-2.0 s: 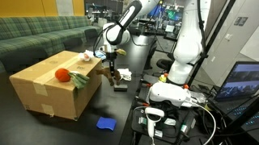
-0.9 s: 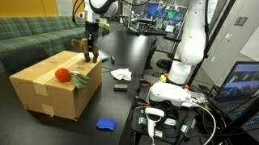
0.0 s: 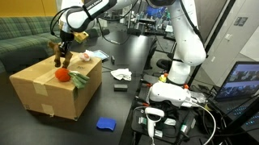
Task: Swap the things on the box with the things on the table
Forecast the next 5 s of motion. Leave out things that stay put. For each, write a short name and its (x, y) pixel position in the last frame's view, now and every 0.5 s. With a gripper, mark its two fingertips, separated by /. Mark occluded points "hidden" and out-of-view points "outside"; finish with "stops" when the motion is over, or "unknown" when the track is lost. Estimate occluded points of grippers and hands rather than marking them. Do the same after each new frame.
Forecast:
brown plush animal: (61, 54) (58, 57) (60, 60) stops
red plush radish with green leaves: (71, 77) (71, 77) (71, 77) (71, 77) (71, 77) (71, 77) (71, 77) (71, 77) (71, 77) (75, 73) (94, 65)
gripper: (65, 55)/(64, 56) (62, 53)/(58, 57) (63, 45)/(56, 51) (70, 51)/(63, 58) (71, 58)/(64, 65) (71, 64)/(65, 71) (69, 69)/(62, 76) (66, 71)/(60, 78) (65, 74)/(62, 78) (69, 72)/(69, 73) (89, 64)/(89, 65)

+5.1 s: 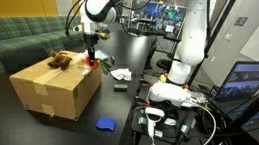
red plush radish with green leaves: (97, 64) (112, 73) (118, 79) (121, 83) (118, 86) (118, 96) (116, 105) (113, 113) stops
gripper: (91, 64)/(92, 65) (109, 73)/(109, 74) (114, 79)/(115, 80) (118, 82)/(118, 83) (114, 84)/(113, 86) (116, 95)/(115, 96) (116, 98)/(115, 102) (115, 95)/(111, 103) (115, 97)/(112, 106) (117, 104)/(115, 114) (115, 111)/(113, 124)

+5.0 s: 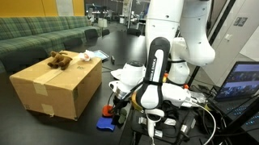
gripper: (115, 111)/(113, 124) (114, 115)/(112, 128) (107, 115)/(106, 128) (107, 116)/(105, 129) (109, 117)/(107, 130) (111, 120)/(108, 133) (111, 122)/(108, 134) (110, 123)/(107, 135) (108, 124)/(107, 136) (107, 123)/(105, 135) (106, 119)/(105, 131)

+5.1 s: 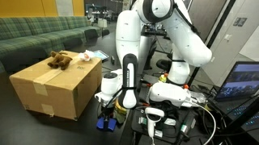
blue sponge: (106, 124) (107, 124) (107, 124) (106, 124) (106, 124) (104, 120) (101, 115) (98, 106) (92, 92) (84, 81) (76, 70)
gripper: (107, 119)/(106, 130) (108, 119)/(107, 130) (108, 120)/(108, 131) (107, 120)/(107, 131) (106, 122)/(106, 129) (105, 122)/(106, 129) (101, 117)/(102, 124) (97, 105)/(98, 112) (92, 90)/(93, 97) (83, 79)/(83, 85) (76, 68)/(75, 74)

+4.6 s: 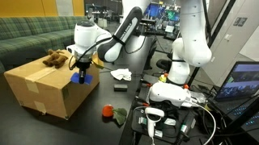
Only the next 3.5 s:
blue sponge: (82, 79) (75, 69) (69, 71) (65, 71) stops
gripper: (82, 77)/(81, 83) (75, 67)/(73, 73) (70, 71)/(68, 76) (66, 70)/(63, 75) (65, 68)/(62, 75) (66, 62)/(60, 71) (72, 46)/(67, 54) (97, 34)/(93, 41)

